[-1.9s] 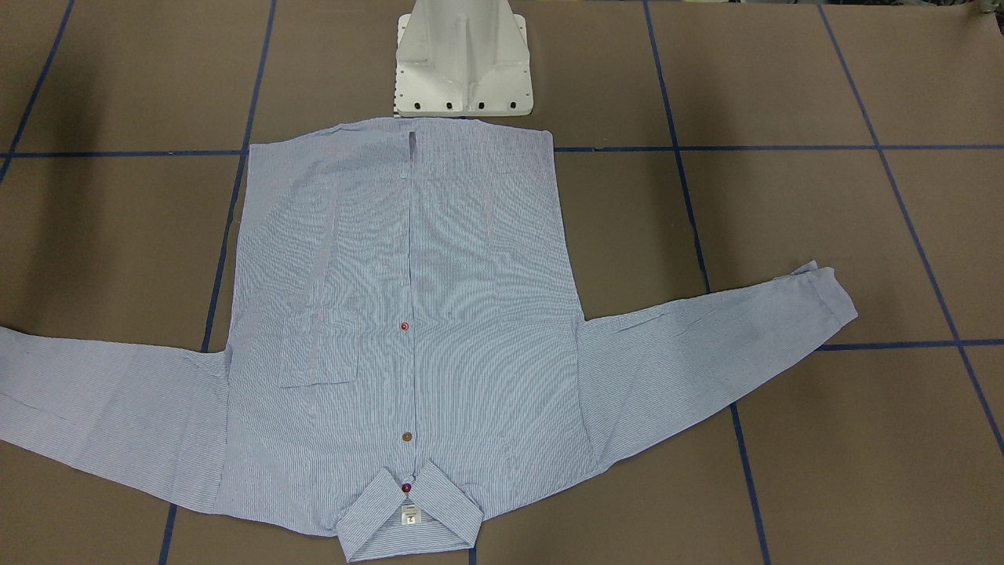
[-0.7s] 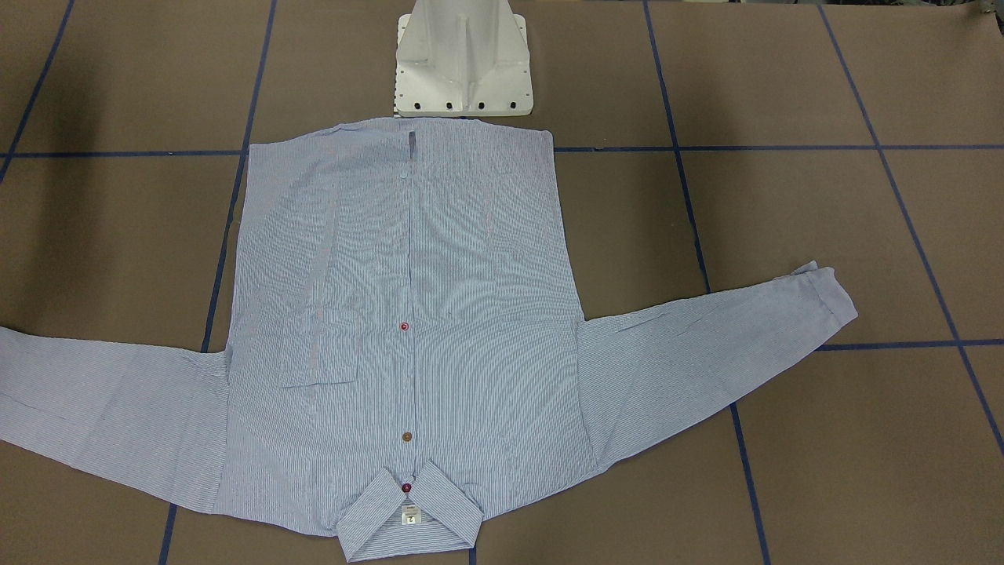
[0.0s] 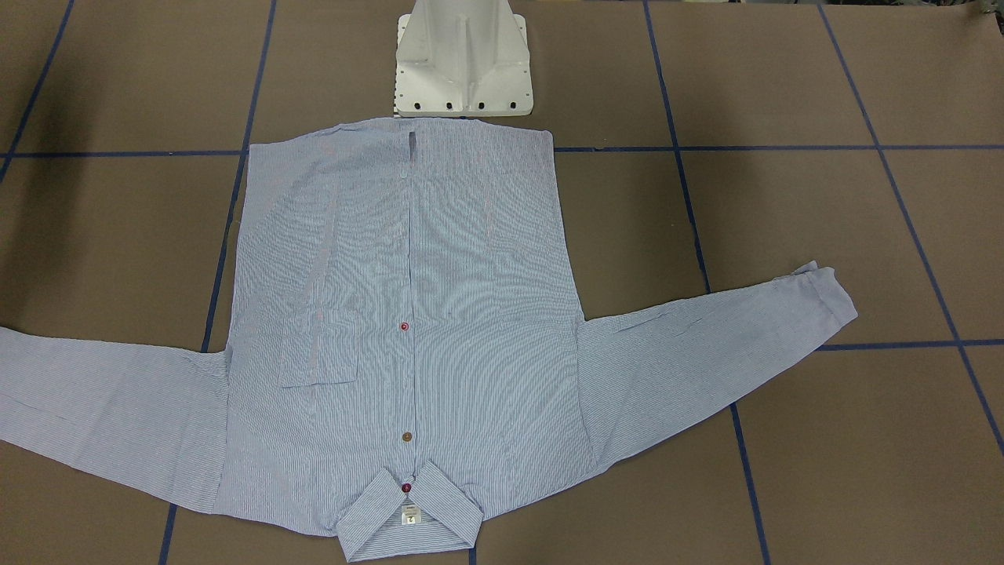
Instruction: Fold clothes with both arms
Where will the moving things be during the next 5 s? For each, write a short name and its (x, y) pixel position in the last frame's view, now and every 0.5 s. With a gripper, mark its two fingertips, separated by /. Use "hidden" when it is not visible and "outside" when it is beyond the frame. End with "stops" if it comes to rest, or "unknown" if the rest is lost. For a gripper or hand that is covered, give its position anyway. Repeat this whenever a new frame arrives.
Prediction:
light blue striped shirt: (411, 348) (411, 348) (411, 348) (411, 348) (411, 348) (411, 348) (411, 348) (411, 348) (411, 348) (419, 346) (435, 341)
robot's right gripper: outside outside outside outside outside outside outside outside outside (87, 347)/(87, 347) (288, 346)/(288, 346)

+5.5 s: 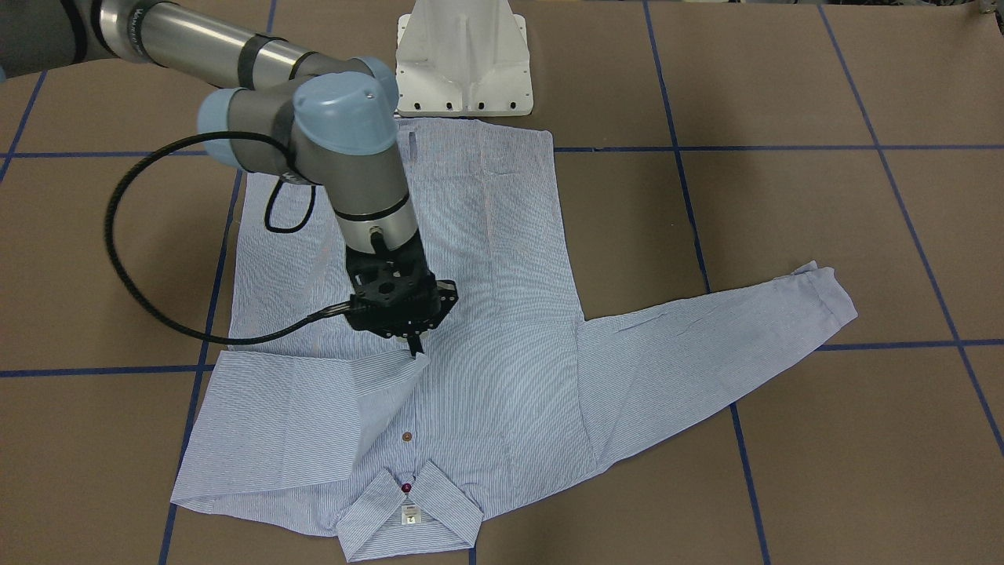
robot's right gripper: (414, 352)/(414, 352) (507, 352)/(500, 353) (557, 345)/(509, 350) (536, 371)/(473, 383) (501, 386)/(442, 392) (481, 393)/(430, 385) (484, 393)/(442, 383) (507, 403)/(477, 396) (572, 389)/(529, 381) (597, 364)/(535, 353) (513, 355)/(446, 349)

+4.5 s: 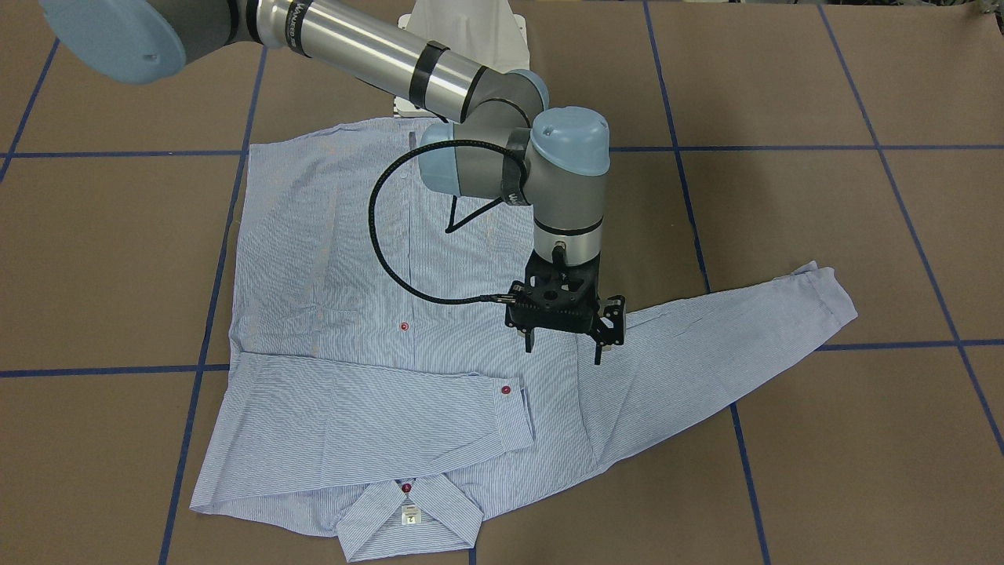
robot's left gripper: outside outside (990, 278)/(932, 259) (925, 287)/(876, 277) (882, 284)/(838, 279) (846, 275)/(809, 271) (834, 275)/(805, 273) (823, 276)/(811, 275) (804, 263)/(804, 263) (767, 255)/(767, 255) (679, 283)/(678, 283)
robot's right gripper: (595, 363)/(533, 352) (502, 354)/(434, 349) (299, 312)/(223, 320) (72, 259)/outside outside outside stops

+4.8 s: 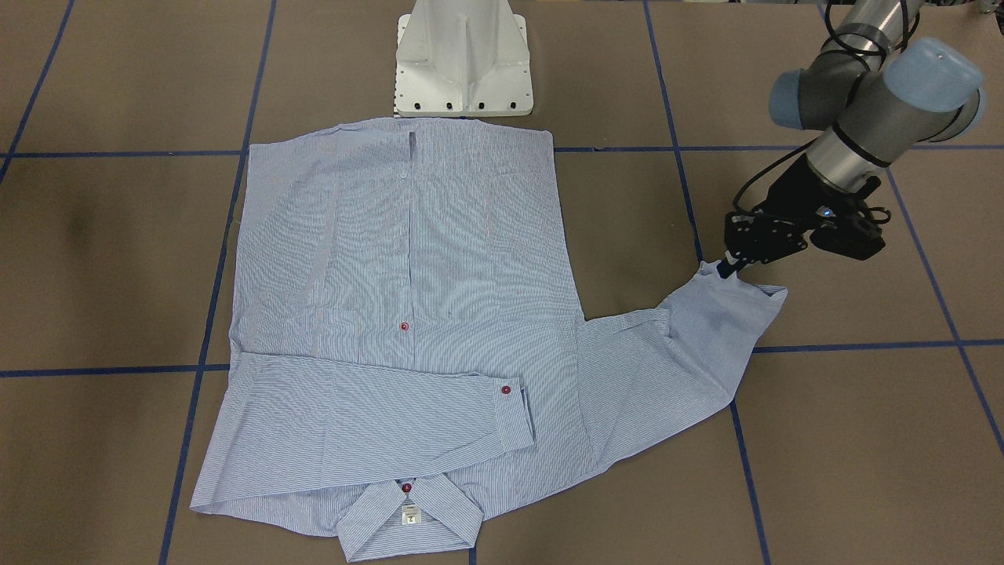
light blue striped shirt: (444, 336) (428, 335) (414, 334) (410, 334) (407, 333) stops
robot's left gripper: (719, 275)/(719, 275) (611, 281)/(610, 281) (525, 302)/(524, 302) (466, 324)/(465, 324) (447, 312)/(446, 312) (416, 313)/(415, 313) (385, 314)/(382, 314) (333, 294)/(312, 293) (360, 302)/(304, 302) (405, 299)/(336, 292) (533, 244)/(466, 219)
robot's right gripper: outside outside outside outside outside outside outside outside outside (94, 266)/(22, 288) (239, 355)/(178, 374)

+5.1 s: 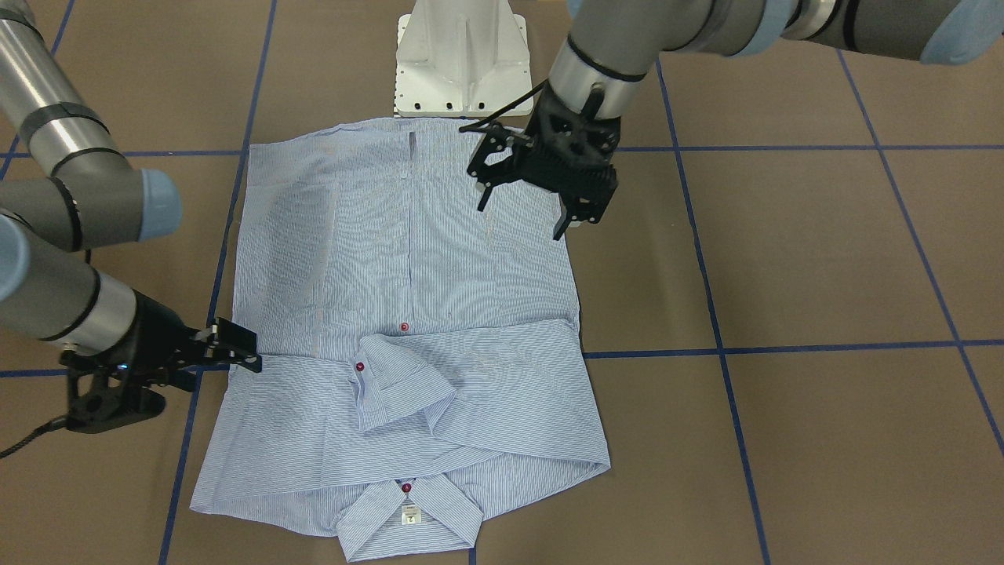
robot's left gripper: (555, 234)/(487, 207) (618, 210)/(550, 178) (623, 202)/(554, 169) (623, 201)/(554, 168) (622, 200)/(553, 168) (621, 201)/(553, 168) (621, 202)/(553, 170) (620, 205)/(553, 174) (623, 212)/(556, 182) (629, 215)/(563, 186) (637, 211)/(575, 188)
robot's right gripper: (261, 366)/(200, 384) (360, 389)/(307, 404) (382, 395)/(346, 406) (383, 393)/(356, 399) (375, 393)/(359, 398) (362, 394)/(362, 394) (354, 401)/(354, 401) (306, 398)/(306, 398) (261, 389)/(261, 389) (262, 382)/(253, 382) (280, 298)/(231, 298)

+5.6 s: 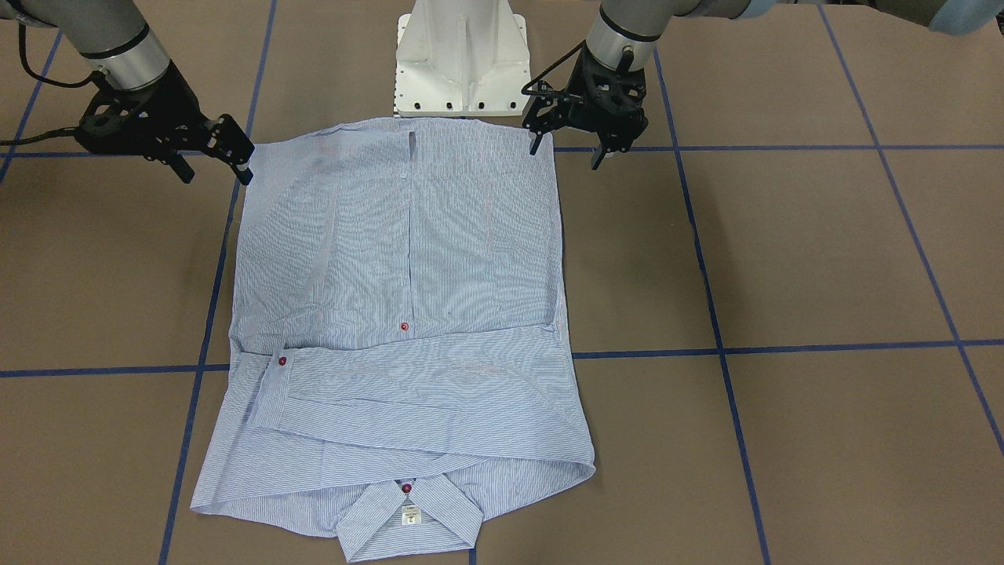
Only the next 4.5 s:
robot's left gripper: (590, 166)/(534, 152) (580, 151)/(531, 140) (570, 140)/(528, 132) (560, 141)/(532, 137) stops
robot's right gripper: (250, 182)/(196, 180) (257, 156)/(208, 156) (261, 151)/(213, 151) stops

